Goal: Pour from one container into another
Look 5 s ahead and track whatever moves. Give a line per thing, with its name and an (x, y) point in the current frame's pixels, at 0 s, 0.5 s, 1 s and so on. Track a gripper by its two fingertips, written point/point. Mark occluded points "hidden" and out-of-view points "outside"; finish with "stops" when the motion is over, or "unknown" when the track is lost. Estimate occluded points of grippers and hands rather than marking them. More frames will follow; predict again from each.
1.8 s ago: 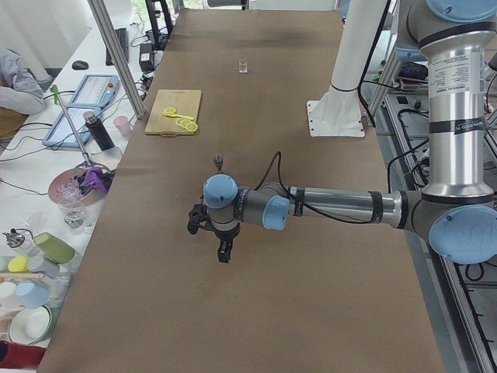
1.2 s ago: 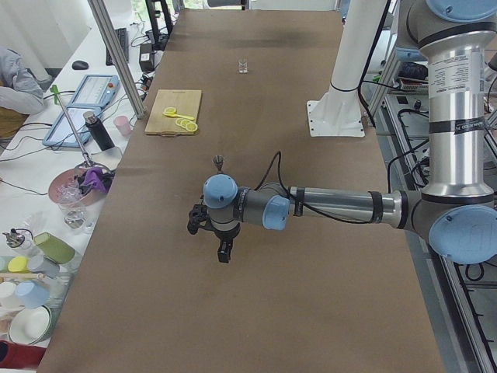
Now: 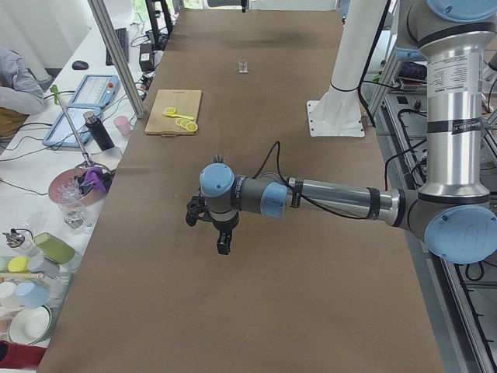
robot's left gripper: (227, 250)/(233, 226) (227, 249)/(233, 225) (226, 242)/(233, 218) (235, 248)/(240, 223) (247, 255)/(251, 229) (248, 257)/(251, 231) (246, 256)/(249, 229) stops
robot's right gripper: (245, 14)/(247, 8) (245, 14)/(246, 8) (245, 14)/(246, 8) (245, 14)/(246, 8) (245, 14)/(246, 8) (245, 14)/(246, 8) (245, 14)/(246, 8) (245, 16)/(246, 10) (245, 18)/(245, 12) (240, 16)/(240, 10) (233, 16)/(231, 10)

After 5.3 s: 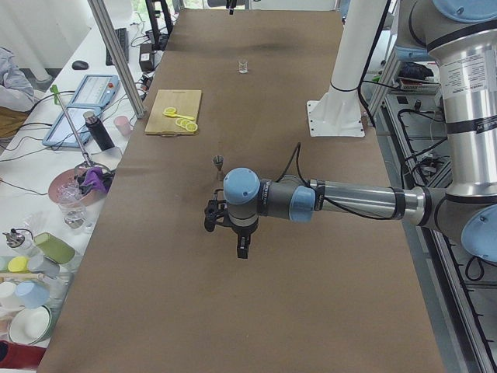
robot's left gripper: (245, 253)/(248, 227) (244, 253)/(248, 226) (244, 254)/(247, 228) (241, 257)/(244, 231) (224, 232)/(225, 207) (217, 200)/(223, 178) (219, 190)/(233, 173) (217, 194)/(230, 181) (233, 180)/(241, 166) (247, 176)/(250, 161) (250, 184)/(249, 168)
robot's right gripper: (232, 16)/(229, 11) (238, 24)/(230, 20) (247, 37)/(236, 34) (256, 45)/(243, 43) (258, 49)/(245, 47) (253, 53)/(240, 51) (248, 58)/(234, 56) (250, 61)/(236, 59) (249, 63)/(235, 61) stops

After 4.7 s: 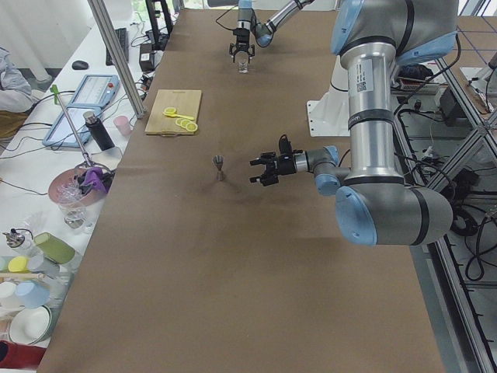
steel jigger: (219, 168) (219, 168) (219, 168) (218, 162) (216, 151) (213, 140) (220, 115) (227, 95) (230, 95) (232, 94) (224, 90)
small clear glass cup: (243, 66) (243, 66) (243, 66) (243, 66) (243, 66) (244, 66) (239, 61) (232, 54) (225, 47) (220, 41) (221, 43)
robot's left gripper: (249, 180)/(250, 164) (247, 184)/(245, 169) (232, 182)/(229, 167) (218, 178)/(215, 165) (205, 176)/(204, 172) (203, 153)/(202, 150) (206, 118)/(205, 116) (219, 97)/(219, 95) (224, 97)/(224, 95) (222, 99)/(222, 97) (213, 95)/(213, 94)
robot's right gripper: (249, 65)/(236, 64) (249, 66)/(235, 65) (249, 68)/(236, 67) (250, 69)/(238, 68) (250, 70)/(239, 69) (248, 70)/(241, 70) (244, 67)/(237, 66) (235, 59)/(228, 58) (228, 50)/(220, 49) stops

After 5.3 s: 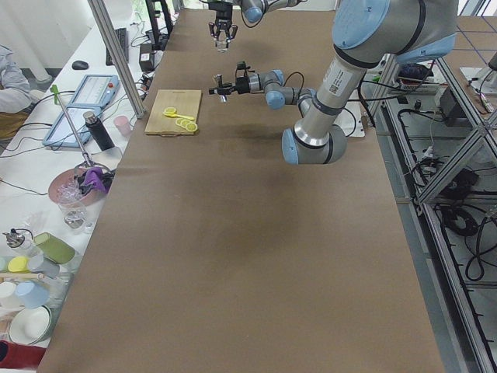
steel jigger: (221, 89) (220, 86) (220, 84) (220, 82) stops
small clear glass cup: (222, 44) (218, 45) (214, 46) (212, 48) (212, 52) (211, 57) (212, 58) (213, 58) (215, 57) stops
robot's right gripper: (227, 50)/(218, 49) (225, 50)/(215, 48) (220, 51)/(211, 49) (218, 52)/(208, 51) (219, 58)/(209, 57) (218, 61)/(208, 60) (218, 63)/(208, 62) (219, 61)/(210, 60) (220, 58)/(211, 58) (224, 59)/(215, 58) (225, 57)/(215, 57)

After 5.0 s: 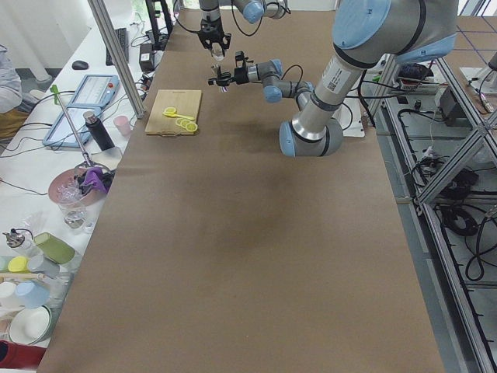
steel jigger: (220, 78) (219, 78) (219, 77) (219, 77) (219, 76) (219, 76) (215, 86) (210, 106) (204, 127) (202, 139) (205, 140)
small clear glass cup: (218, 55) (218, 57) (216, 58) (216, 57) (216, 56) (213, 47) (212, 38) (216, 30) (221, 23) (224, 21) (225, 27)
robot's left gripper: (209, 84)/(210, 82) (209, 83)/(209, 82) (208, 82)/(209, 81) (208, 82)/(208, 80) (208, 82)/(208, 80) (208, 82)/(209, 80) (202, 80)/(203, 79) (190, 100)/(191, 99) (186, 126)/(188, 124) (191, 146)/(193, 144) (194, 143)/(197, 141)
robot's right gripper: (225, 57)/(215, 57) (224, 59)/(214, 59) (223, 60)/(214, 60) (223, 60)/(213, 60) (223, 59)/(213, 59) (219, 51)/(209, 52) (218, 38)/(208, 38) (218, 26)/(209, 25) (223, 23)/(214, 22) (232, 25)/(223, 24) (234, 31)/(225, 31)

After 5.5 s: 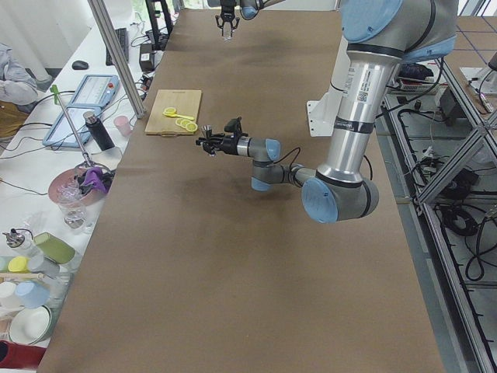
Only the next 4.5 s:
steel jigger: (209, 141) (220, 147) (231, 153) (241, 163) (242, 171) (243, 180) (243, 187) (243, 191) stops
small clear glass cup: (227, 33) (227, 36) (227, 38) (227, 40) (225, 45) (222, 50) (222, 52) (223, 54) (224, 56) (224, 58)
robot's left gripper: (197, 142)/(199, 140) (208, 149)/(210, 146) (219, 158)/(220, 154) (230, 169)/(230, 165) (230, 177)/(229, 172) (230, 184)/(229, 180) (230, 194)/(229, 190) (229, 198)/(228, 194) (231, 198)/(229, 187) (237, 191)/(234, 173)
robot's right gripper: (232, 39)/(224, 38) (231, 42)/(224, 41) (232, 42)/(225, 42) (233, 44)/(226, 43) (229, 49)/(222, 48) (227, 55)/(219, 54) (227, 56)/(219, 55) (228, 57)/(220, 56) (229, 59)/(221, 58) (229, 62)/(222, 60)

